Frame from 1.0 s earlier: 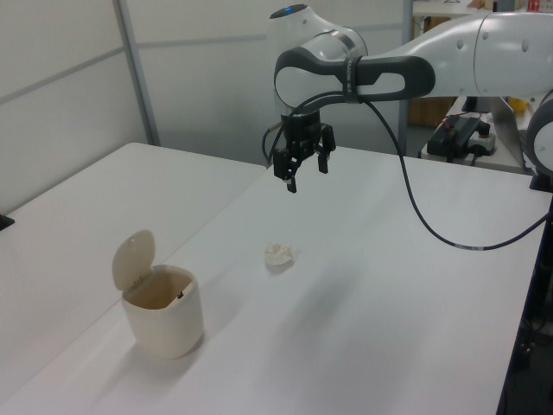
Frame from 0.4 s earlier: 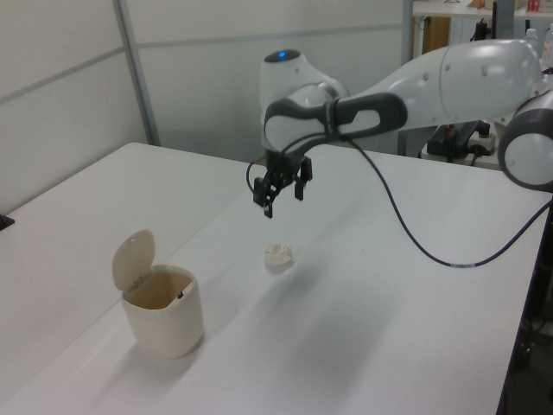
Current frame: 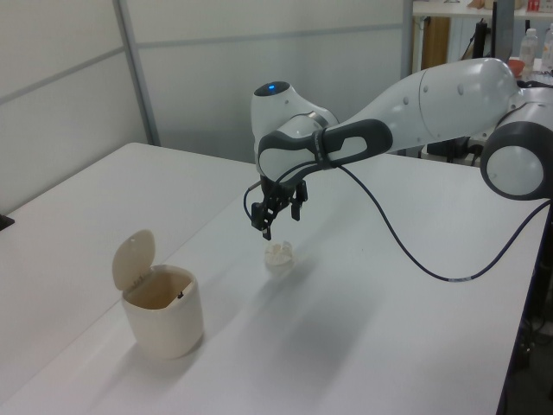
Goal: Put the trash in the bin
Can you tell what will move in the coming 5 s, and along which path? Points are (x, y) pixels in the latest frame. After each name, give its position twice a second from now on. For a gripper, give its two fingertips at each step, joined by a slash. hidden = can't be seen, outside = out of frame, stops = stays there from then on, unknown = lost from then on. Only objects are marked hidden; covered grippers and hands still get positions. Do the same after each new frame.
crumpled white paper: (278, 254) (278, 254) (278, 254) (277, 247) (251, 221) (217, 237) (196, 263) (214, 293) (218, 302) stops
gripper: (296, 220)/(269, 238) (293, 240)/(269, 261) (294, 246)/(272, 266) (285, 251)/(277, 259) (249, 218)/(245, 221) (207, 249)/(202, 252) (197, 267)/(184, 272) (207, 257)/(172, 271) (205, 257)/(165, 272) (234, 243)/(197, 264) (287, 208)/(260, 233)

